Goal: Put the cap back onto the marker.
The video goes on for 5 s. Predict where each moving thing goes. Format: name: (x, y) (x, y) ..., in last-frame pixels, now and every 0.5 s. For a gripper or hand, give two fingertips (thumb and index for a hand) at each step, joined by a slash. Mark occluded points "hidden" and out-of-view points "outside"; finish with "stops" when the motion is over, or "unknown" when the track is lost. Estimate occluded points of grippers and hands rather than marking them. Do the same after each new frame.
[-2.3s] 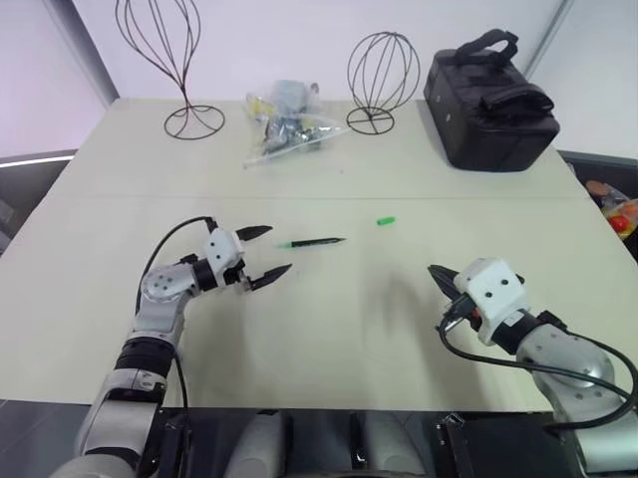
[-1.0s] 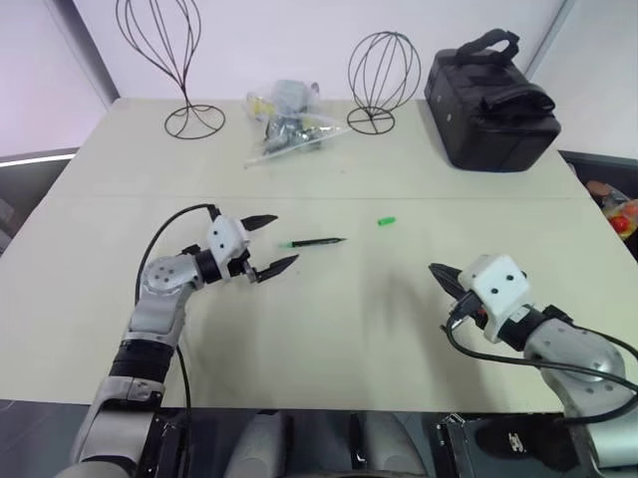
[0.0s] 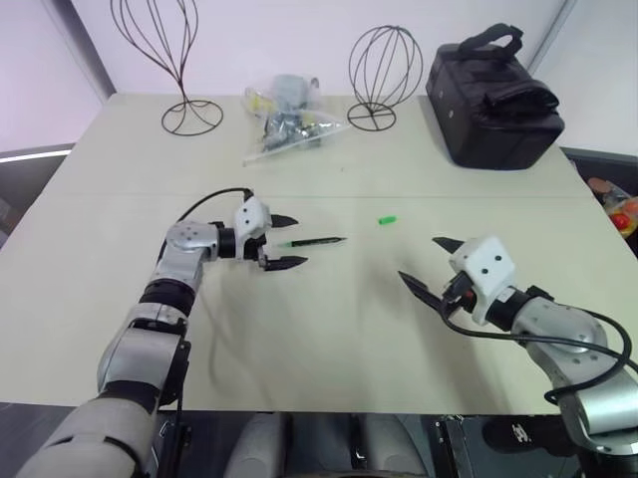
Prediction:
black and green marker: (312, 242) (313, 243) (314, 243) (315, 244) (312, 245) (312, 232) (296, 228) (278, 230) (260, 227) (257, 231) (256, 225)
left gripper: (298, 222)/(308, 259) (301, 227)/(310, 258) (306, 234)/(312, 257) (310, 240)/(314, 256) (309, 243)/(311, 249) (309, 231)/(311, 237) (293, 227)/(296, 233) (276, 229)/(279, 235) (258, 224)/(262, 231) (256, 228)/(260, 235) (254, 222)/(259, 229)
right gripper: (432, 239)/(398, 271) (434, 238)/(397, 270) (435, 239)/(397, 270) (437, 239)/(397, 269) (439, 239)/(399, 269) (441, 217)/(407, 249) (420, 215)/(398, 247) (400, 203)/(383, 235) (391, 213)/(376, 243) stops

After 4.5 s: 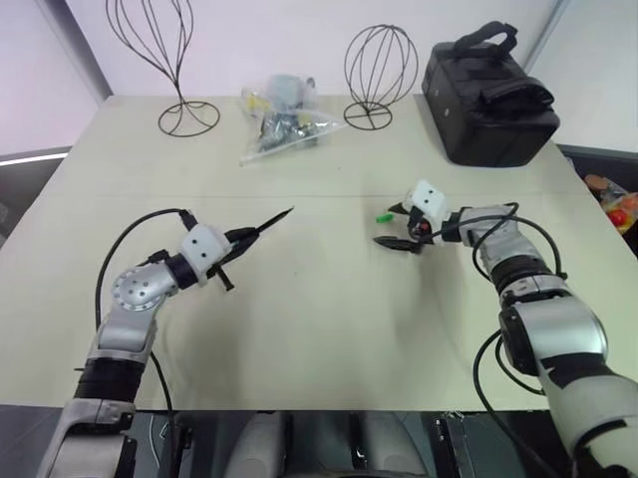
black and green marker: (257, 231) (256, 225) (255, 222) (258, 222) (266, 223) (266, 226) (268, 237) (270, 242) stops
green marker cap: (386, 220) (386, 220) (383, 221) (370, 232) (355, 253) (345, 269) (342, 274) stops
left gripper: (256, 228)/(260, 235) (254, 222)/(259, 229) (253, 219)/(258, 226) (256, 219)/(261, 226) (265, 220)/(269, 227) (266, 223)/(270, 231) (266, 234)/(269, 242) (268, 239)/(270, 247) stops
right gripper: (388, 209)/(373, 239) (390, 211)/(375, 239) (390, 216)/(374, 241) (379, 224)/(366, 249) (382, 217)/(365, 243) (393, 216)/(363, 238) (376, 240)/(344, 265) (360, 249)/(333, 278) (353, 251)/(327, 278) (350, 258)/(325, 285) (351, 263)/(330, 286)

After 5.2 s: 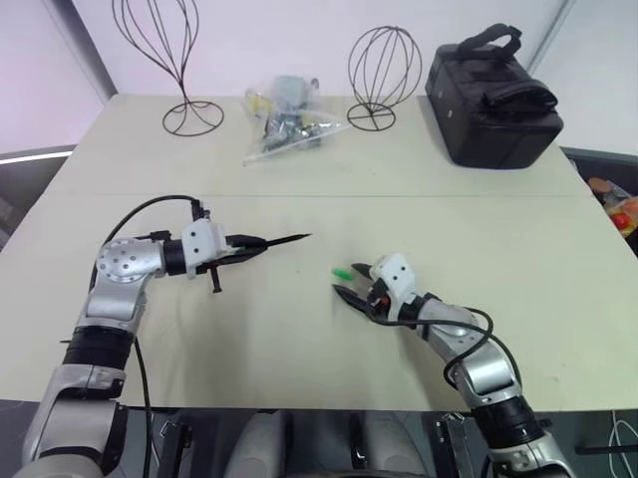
black and green marker: (268, 243) (271, 245) (274, 247) (272, 257) (288, 263) (298, 257) stops
green marker cap: (342, 274) (341, 275) (340, 276) (363, 284) (375, 275) (364, 266) (357, 265) (356, 265) (353, 266) (350, 265) (348, 263)
left gripper: (266, 239)/(268, 248) (268, 241)/(270, 250) (271, 244)/(273, 252) (271, 253)/(272, 262) (287, 258)/(287, 267) (296, 252)/(296, 261) stops
right gripper: (351, 265)/(332, 285) (348, 269)/(335, 284) (346, 273)/(337, 283) (368, 281)/(364, 288) (379, 272)/(376, 280) (368, 262)/(365, 271) (361, 261)/(359, 270) (360, 261)/(357, 269) (358, 262)/(355, 270) (355, 261)/(352, 270) (353, 259)/(350, 268)

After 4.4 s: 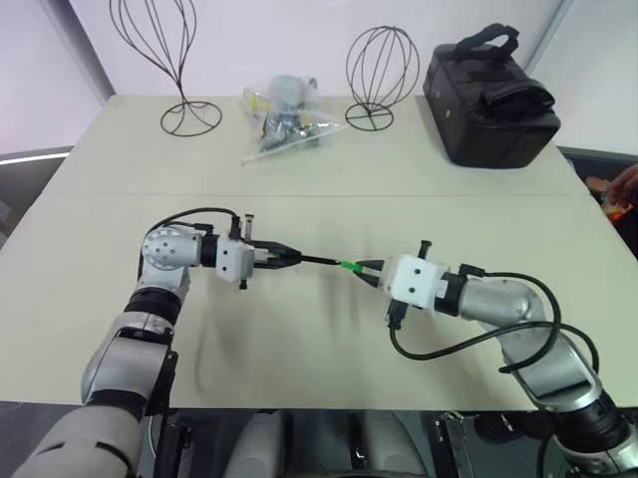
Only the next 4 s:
black and green marker: (303, 258) (303, 257) (302, 255) (300, 261) (298, 266) (303, 288) (304, 293) stops
green marker cap: (351, 266) (349, 264) (347, 262) (341, 268) (339, 272) (336, 299) (335, 306) stops
left gripper: (302, 253)/(301, 262) (301, 252)/(300, 261) (300, 250)/(299, 259) (297, 256)/(297, 264) (295, 260)/(295, 269) (309, 251)/(304, 292) (293, 228)/(294, 278) (241, 229)/(264, 262) (194, 245)/(237, 259)
right gripper: (356, 262)/(353, 271) (353, 260)/(351, 269) (351, 258)/(349, 267) (345, 263)/(343, 273) (342, 268)/(341, 278) (344, 266)/(339, 293) (371, 262)/(358, 290) (419, 266)/(393, 284) (456, 275)/(421, 285)
human hand: (607, 194)/(612, 203) (599, 189)/(605, 201) (591, 183)/(599, 199) (589, 182)/(597, 199) (589, 182)/(598, 199) (589, 182)/(598, 200) (588, 182)/(598, 201) (588, 184)/(599, 203) (595, 188)/(605, 208)

